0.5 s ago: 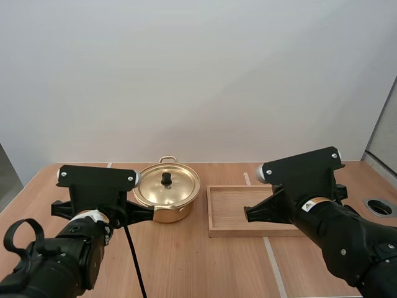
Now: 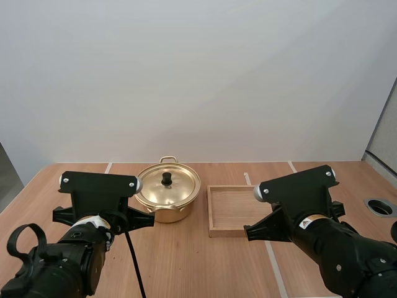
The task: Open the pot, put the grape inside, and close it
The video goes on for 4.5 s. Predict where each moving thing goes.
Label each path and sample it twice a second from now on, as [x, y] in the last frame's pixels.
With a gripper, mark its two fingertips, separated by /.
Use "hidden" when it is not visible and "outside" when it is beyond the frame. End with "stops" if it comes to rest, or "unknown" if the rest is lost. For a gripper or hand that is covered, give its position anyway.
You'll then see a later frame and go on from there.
robot's left gripper: [118, 202]/[118, 202] [118, 202]/[118, 202] [113, 186]/[113, 186] [101, 163]/[102, 163] [108, 172]/[108, 172] [110, 201]/[111, 201] [107, 211]/[107, 211] stops
robot's right gripper: [277, 209]/[277, 209] [276, 214]/[276, 214] [281, 206]/[281, 206] [281, 206]/[281, 206] [282, 218]/[282, 218] stops

